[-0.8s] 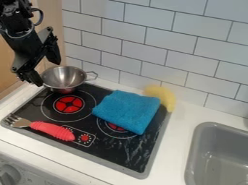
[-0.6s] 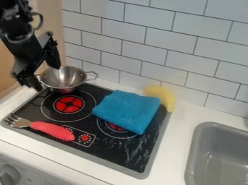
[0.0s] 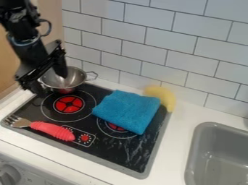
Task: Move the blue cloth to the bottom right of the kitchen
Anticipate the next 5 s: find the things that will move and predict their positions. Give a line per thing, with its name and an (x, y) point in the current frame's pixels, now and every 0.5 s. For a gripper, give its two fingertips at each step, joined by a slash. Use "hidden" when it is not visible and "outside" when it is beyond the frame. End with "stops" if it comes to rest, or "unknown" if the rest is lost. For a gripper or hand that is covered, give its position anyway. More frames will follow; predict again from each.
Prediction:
blue folded cloth: (127, 110) (127, 110) (127, 110) (127, 110) (127, 110) (127, 110) (127, 110) (127, 115) (128, 121) (128, 129) (131, 139)
black robot gripper: (44, 97)/(65, 78) (67, 83)/(94, 71) (91, 88)/(119, 80) (112, 97)/(140, 93) (115, 100)/(144, 98) (115, 103)/(143, 101) (115, 105)/(143, 105) (116, 110)/(144, 110) (116, 116)/(144, 115) (115, 123)/(145, 122) (117, 132)/(148, 132)

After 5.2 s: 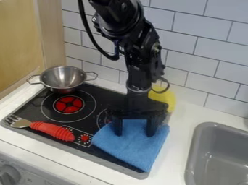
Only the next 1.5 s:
blue folded cloth: (132, 143) (133, 155) (132, 159) (127, 160)
black robot gripper: (118, 136)/(150, 136) (118, 146)/(151, 147) (117, 151)/(150, 153) (112, 149)/(148, 150)

